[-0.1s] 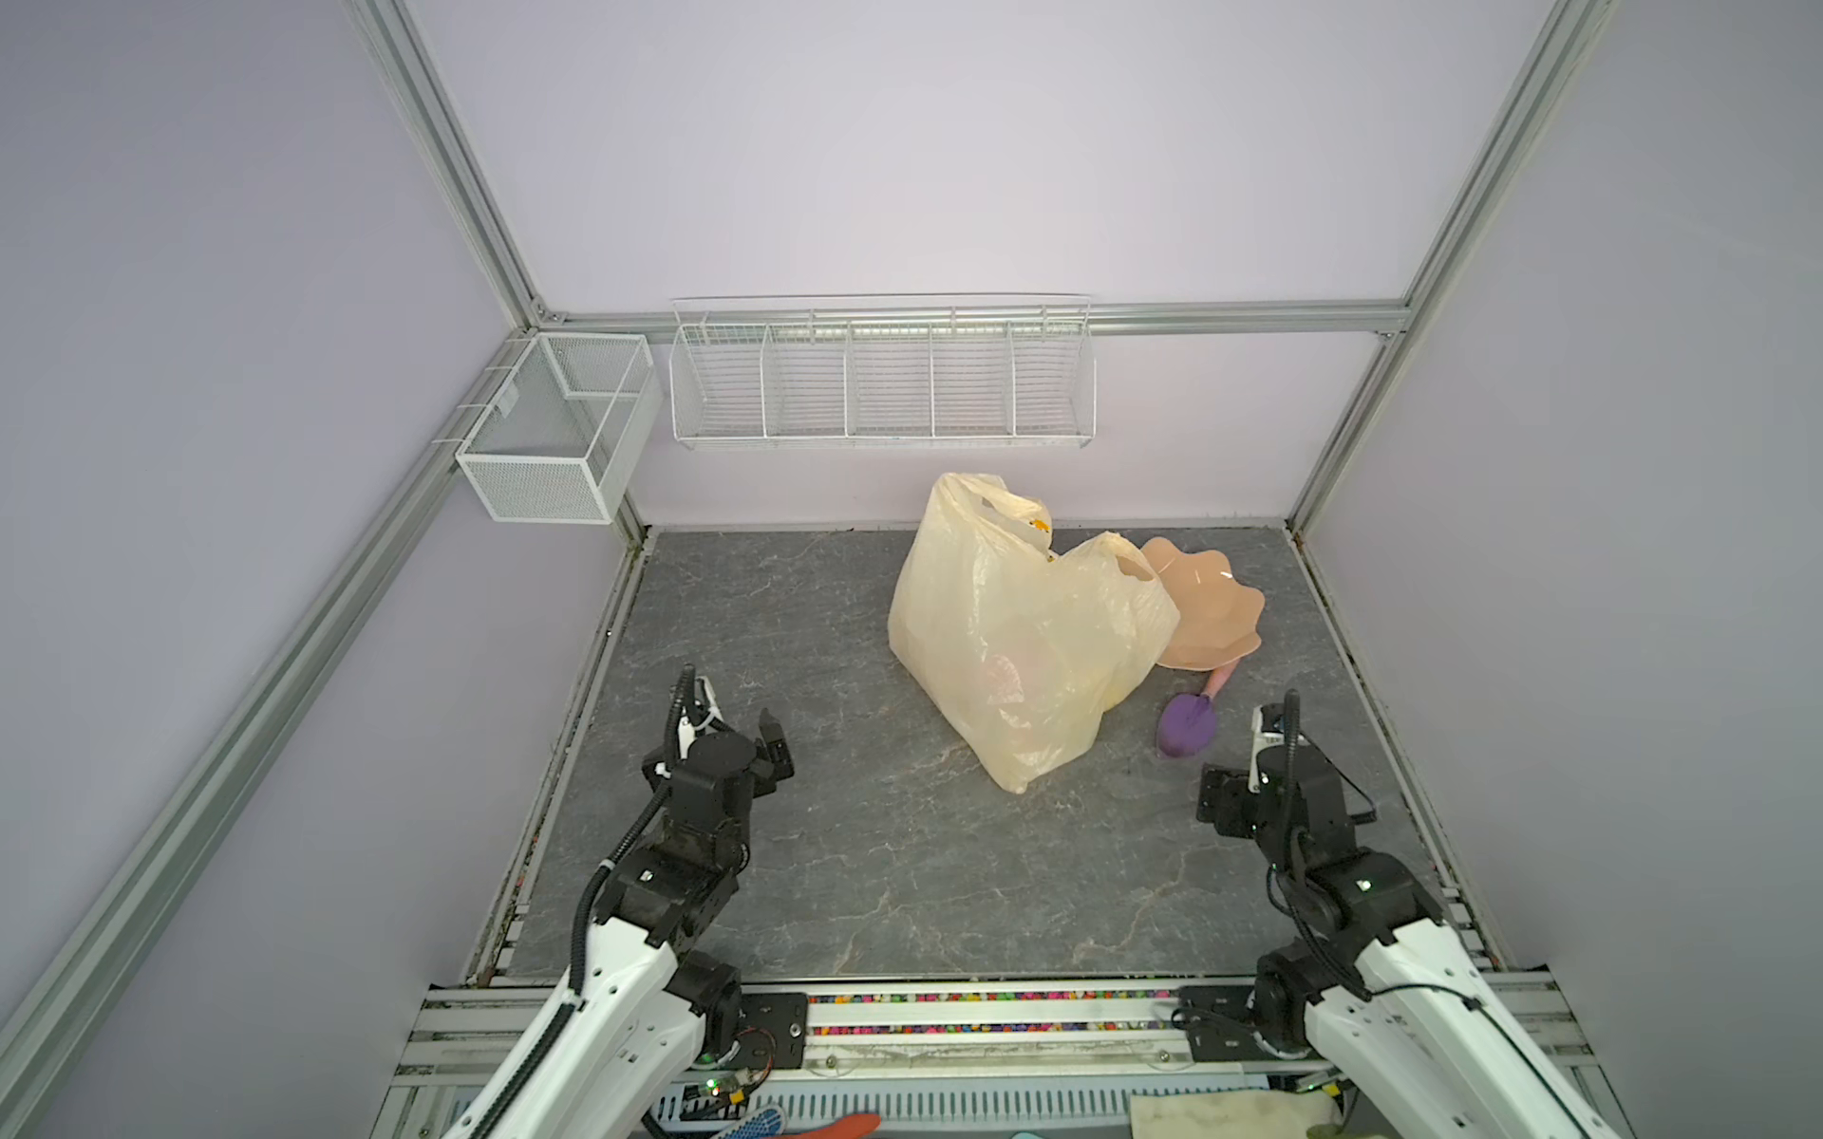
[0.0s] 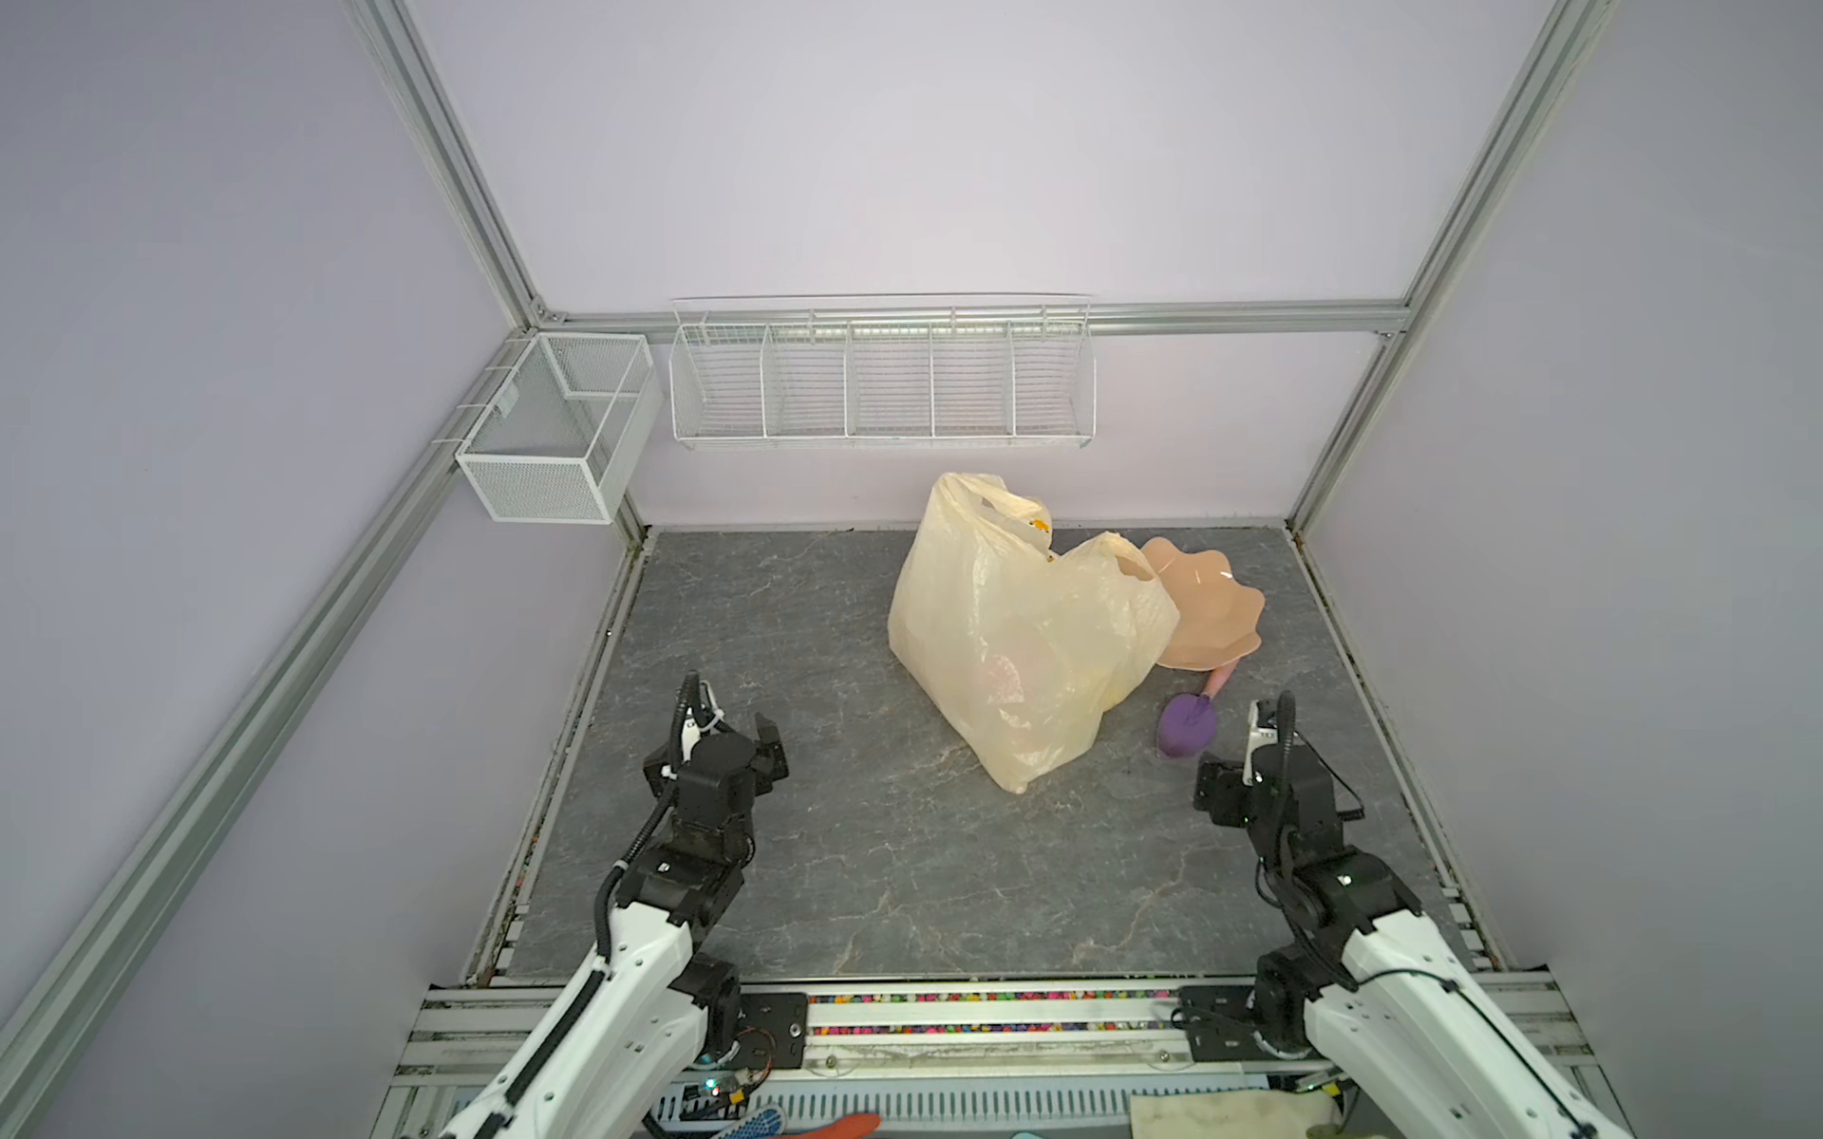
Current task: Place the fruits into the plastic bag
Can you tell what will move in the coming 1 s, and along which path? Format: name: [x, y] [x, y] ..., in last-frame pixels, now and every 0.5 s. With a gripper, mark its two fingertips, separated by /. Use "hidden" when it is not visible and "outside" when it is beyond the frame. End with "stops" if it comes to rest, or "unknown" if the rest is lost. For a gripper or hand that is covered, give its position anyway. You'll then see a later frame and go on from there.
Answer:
robot's left gripper: [675, 742]/[755, 719] [682, 703]/[754, 686] [691, 671]/[761, 659]
robot's right gripper: [1207, 756]/[1278, 763] [1188, 701]/[1254, 703] [1210, 670]/[1275, 679]

